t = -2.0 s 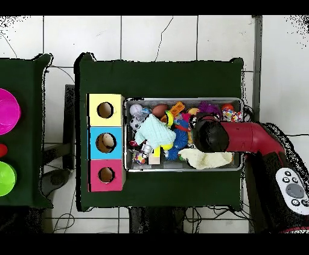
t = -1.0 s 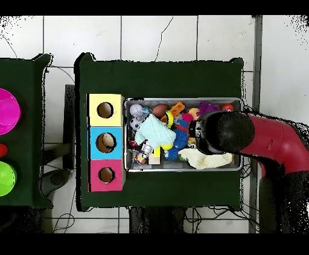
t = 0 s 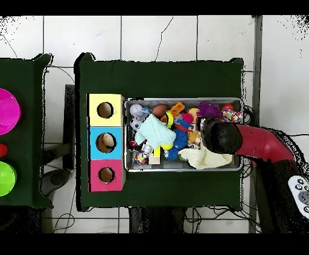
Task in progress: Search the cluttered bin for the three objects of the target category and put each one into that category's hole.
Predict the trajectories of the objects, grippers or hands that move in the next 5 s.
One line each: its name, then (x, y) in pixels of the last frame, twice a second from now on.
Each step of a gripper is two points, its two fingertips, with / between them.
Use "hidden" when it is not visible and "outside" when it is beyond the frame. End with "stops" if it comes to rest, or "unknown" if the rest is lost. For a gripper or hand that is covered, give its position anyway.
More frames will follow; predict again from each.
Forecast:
polka-dot wrapped candy: (232, 116) (232, 116) (232, 116) (232, 115) (231, 115) (231, 115) (231, 115) (232, 116) (234, 116) (228, 119) (228, 122)
gripper: (204, 119)/(214, 119) (226, 124)/(235, 124) (243, 125)/(253, 126) (236, 123)/(245, 124) (235, 122)/(244, 124) (239, 123)/(244, 124) (241, 123)/(242, 123) (242, 124)/(244, 125) (244, 125)/(246, 126) (235, 126)/(245, 127) (222, 124)/(231, 124)

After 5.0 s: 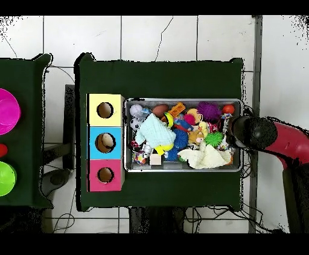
gripper: (224, 124)/(234, 125) (220, 123)/(230, 124) (217, 123)/(227, 124) (219, 122)/(229, 122) (224, 120)/(233, 120) (226, 120)/(230, 119) (229, 119)/(229, 119) (228, 131)/(228, 131) (218, 127)/(218, 127) (188, 104)/(188, 104) (152, 105)/(152, 105)

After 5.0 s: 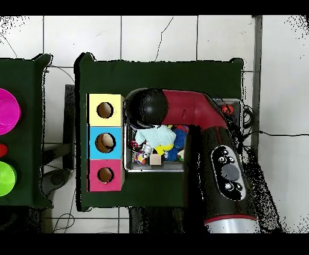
polka-dot wrapped candy: hidden hidden hidden (113, 108) (106, 105) (106, 110) (104, 118) (104, 114) hidden hidden hidden
gripper: (147, 105)/(147, 105) (133, 104)/(133, 104) (124, 105)/(124, 105) (115, 95)/(115, 95) (111, 94)/(111, 94) (108, 99)/(108, 99) (108, 110)/(108, 110) (110, 107)/(110, 107) (111, 108)/(112, 109) (109, 110)/(115, 114) (107, 104)/(114, 109)

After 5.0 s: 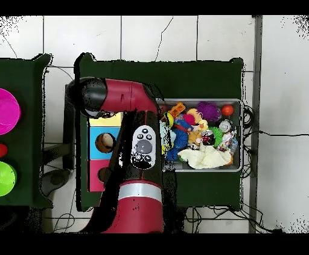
polka-dot wrapped candy: (228, 141) (228, 141) hidden hidden (228, 141) (228, 141) (228, 141) (228, 141) (228, 140) (229, 136) (229, 134)
gripper: (107, 104)/(114, 109) (120, 92)/(129, 99) (159, 97)/(168, 105) (202, 125)/(210, 132) (210, 150)/(219, 155) (212, 151)/(221, 155) (216, 150)/(226, 152) (217, 152)/(226, 153) (213, 149)/(222, 151) (215, 145)/(224, 146) (216, 145)/(225, 145)

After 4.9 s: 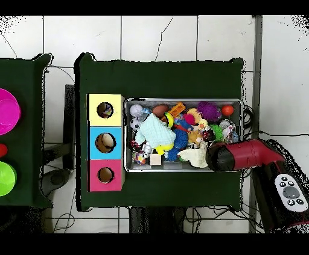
green spiky ball: (215, 133) (214, 133) hidden hidden (213, 136) (212, 135) (211, 134) (210, 134) stops
gripper: (216, 144)/(225, 145) (214, 146)/(223, 146) (214, 140)/(223, 140) (226, 139)/(236, 139) (233, 142)/(243, 142) (221, 147)/(230, 147) (218, 143)/(227, 142) (219, 140)/(227, 139) (225, 137)/(234, 135) (224, 130)/(233, 129) (218, 135)/(226, 135)

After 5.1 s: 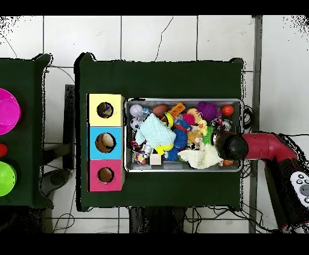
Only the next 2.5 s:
polka-dot wrapped candy: hidden hidden hidden (201, 168) (176, 153) (161, 145)
pale yellow cloth: (203, 156) (203, 157) (204, 158) (198, 163) (196, 160) (194, 161)
green spiky ball: (208, 136) (211, 137) hidden (188, 153) (174, 143) hidden
gripper: (219, 136)/(225, 135) (218, 137)/(218, 137) (214, 154)/(214, 154) (199, 148)/(199, 148) (167, 132)/(167, 132) (146, 122)/(146, 122)

